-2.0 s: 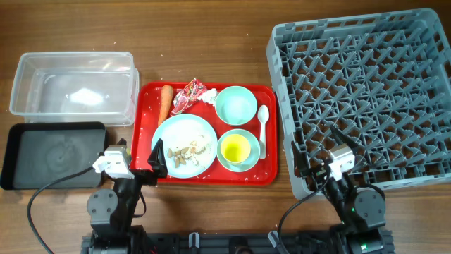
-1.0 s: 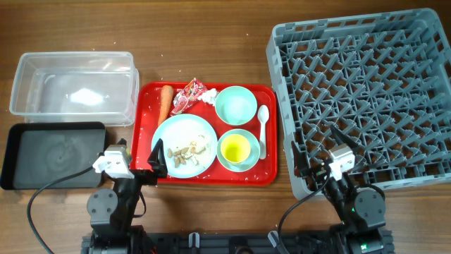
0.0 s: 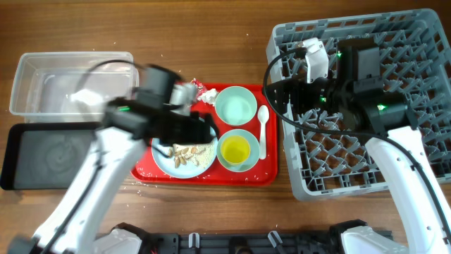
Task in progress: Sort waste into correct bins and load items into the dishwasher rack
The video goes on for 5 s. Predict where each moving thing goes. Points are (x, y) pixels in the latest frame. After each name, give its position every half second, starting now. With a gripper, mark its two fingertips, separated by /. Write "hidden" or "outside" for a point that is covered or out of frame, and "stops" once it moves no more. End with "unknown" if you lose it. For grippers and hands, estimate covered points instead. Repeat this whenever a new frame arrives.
yellow cup: (235, 148) (213, 112) (208, 99) (216, 98) (314, 111) hidden hidden (307, 111) stops
light green bowl: (236, 105) (236, 105) (236, 105) (236, 105) (236, 105) (236, 105) hidden hidden (338, 76) (334, 80) hidden
light blue bowl: (238, 150) (238, 150) (238, 150) (238, 150) (238, 150) (238, 150) (239, 152) (239, 153) (239, 153) (239, 153) (278, 127)
robot's left gripper: (191, 137)/(219, 136) (217, 144)/(217, 144) (196, 105)/(196, 105) (203, 110)/(208, 98) (190, 111)/(208, 102) (121, 120)/(140, 96) (81, 138)/(98, 106) stops
robot's right gripper: (263, 90)/(292, 79) (266, 90)/(297, 85) (227, 106)/(234, 79) (219, 111)/(223, 96) (307, 111)/(328, 118) (244, 102)/(267, 100) (254, 114)/(254, 114) (395, 59)/(395, 59) (349, 60)/(360, 56) (243, 142)/(269, 134) (270, 139)/(270, 139)

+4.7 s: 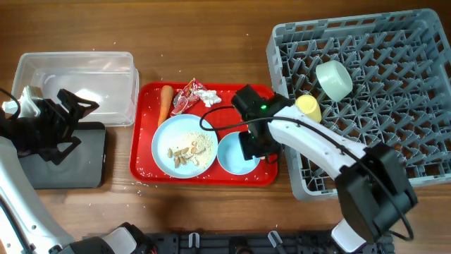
light blue bowl: (239, 153) (303, 110) (368, 66) (388, 61) (408, 66) hidden hidden hidden (371, 73) stops
white plastic spoon: (263, 131) (263, 131) (263, 131) (263, 131) (263, 131) (263, 131) (254, 124) (244, 118) (235, 113) (231, 117) (237, 121)
robot's right gripper: (249, 156)/(265, 152) (352, 70)/(353, 70) (410, 54)/(410, 54) (375, 61)/(375, 61) (418, 65)/(418, 65) (349, 80)/(382, 74) (242, 135)/(261, 129) (257, 140)/(262, 139) (287, 77)/(287, 77) (229, 120)/(240, 114) (243, 127)/(245, 126)

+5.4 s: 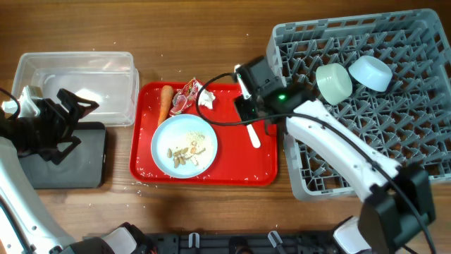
white plastic spoon: (248, 123) (248, 118) (241, 123) (228, 126) (228, 126) (228, 126) (231, 127) (237, 130) (239, 131) hidden hidden
robot's right gripper: (240, 108)/(254, 101) (246, 113)/(247, 113) (243, 122)/(260, 116) (250, 142)/(250, 142) (230, 110)/(244, 111) (226, 119)/(237, 125) (238, 129)/(246, 132) (241, 127)/(252, 129) (235, 127)/(248, 132) (246, 115)/(248, 116) (298, 60)/(300, 59)

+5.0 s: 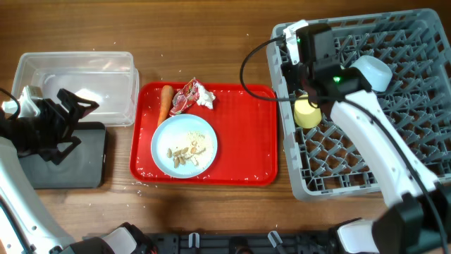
crumpled white tissue: (205, 97) (205, 97) (205, 97) (205, 97) (205, 97) (205, 97) (205, 97) (203, 95) (98, 135) hidden hidden
robot's left gripper: (80, 138)/(97, 105) (80, 138)/(97, 105) (80, 138)/(97, 105) (80, 138)/(97, 105) (80, 138)/(97, 105) (82, 138)/(93, 101) (156, 92)/(189, 82) (202, 93)/(202, 93) (92, 129)/(92, 128) (81, 89)/(90, 77) (159, 84)/(186, 79)
robot's right gripper: (298, 59)/(300, 58) (284, 73)/(311, 62) (268, 128)/(303, 103) (291, 148)/(327, 127) (287, 148)/(321, 128) stops

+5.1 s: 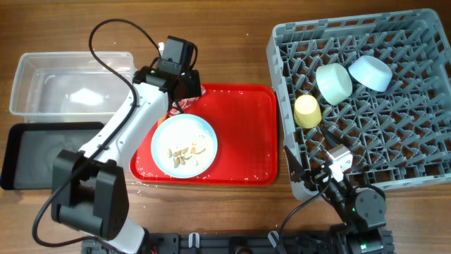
crumpled white tissue: hidden (147, 99) (113, 103) (107, 104) stops
red wrapper: (187, 97) (187, 97) (187, 97) (187, 97) (187, 97) (187, 97) hidden (111, 85) stops
carrot: (165, 104) (165, 104) (165, 104) (165, 104) (165, 104) (165, 104) (165, 104) (165, 104) (165, 105) (140, 121) (97, 147)
robot's left gripper: (169, 87)/(192, 84) (78, 79)/(106, 57) (92, 87)/(109, 75) (157, 78)/(185, 77) (176, 87)/(204, 93) (195, 93)/(196, 93) (115, 69)/(116, 68) (87, 79)/(116, 55) (154, 101)/(179, 98) (161, 85)/(170, 84) (78, 134)/(85, 127)

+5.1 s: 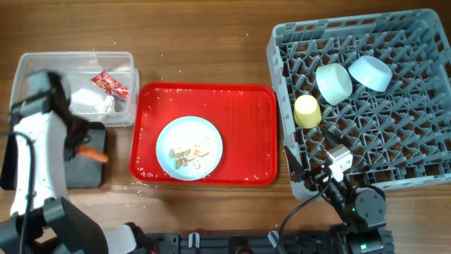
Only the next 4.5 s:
carrot: (89, 152) (90, 167) (90, 170) (87, 178) (87, 183) (88, 175) (89, 168) (89, 167) (85, 169) (78, 170)
robot's left gripper: (70, 151)/(75, 143) (67, 176)/(77, 142) (94, 137)/(96, 133) (93, 172)/(93, 172) (84, 184)/(90, 160) (89, 174)/(90, 168) (71, 176)/(76, 152) (83, 179)/(87, 160) (70, 159)/(71, 154) (67, 151)/(81, 116)

